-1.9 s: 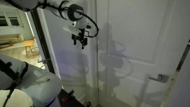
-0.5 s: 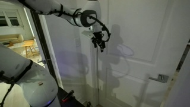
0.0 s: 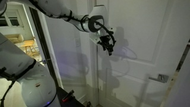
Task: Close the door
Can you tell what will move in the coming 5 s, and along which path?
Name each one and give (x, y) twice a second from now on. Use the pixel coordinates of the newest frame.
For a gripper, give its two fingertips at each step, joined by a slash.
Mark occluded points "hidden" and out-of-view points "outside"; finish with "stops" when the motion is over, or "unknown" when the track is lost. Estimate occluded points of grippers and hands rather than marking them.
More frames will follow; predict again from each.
gripper: (110, 55)/(105, 50) (118, 57)/(112, 52) (127, 58)/(120, 52) (138, 61)/(130, 56) (142, 65)/(136, 59) (149, 69)/(143, 62) (155, 73)/(150, 66) (157, 76)/(152, 68) (157, 78)/(152, 71) (156, 80)/(152, 72) (157, 82)/(153, 74)

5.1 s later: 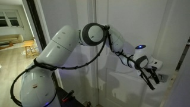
white panel door: (138, 51) (138, 51) (138, 51) (138, 51) (138, 53) (137, 54) stops
gripper: (158, 83)/(153, 75) (160, 87)/(155, 79) (160, 89)/(155, 81) (161, 89)/(156, 81) (159, 89)/(157, 86) (152, 90)/(152, 90) (148, 92)/(148, 92) (148, 92)/(148, 92) (149, 91)/(147, 88) (151, 87)/(143, 80) (146, 80)/(138, 73)

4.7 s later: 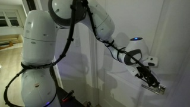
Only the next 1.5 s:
gripper: (150, 85)/(142, 78) (143, 76)/(134, 70) (134, 64)/(125, 59) (126, 56)/(117, 53)

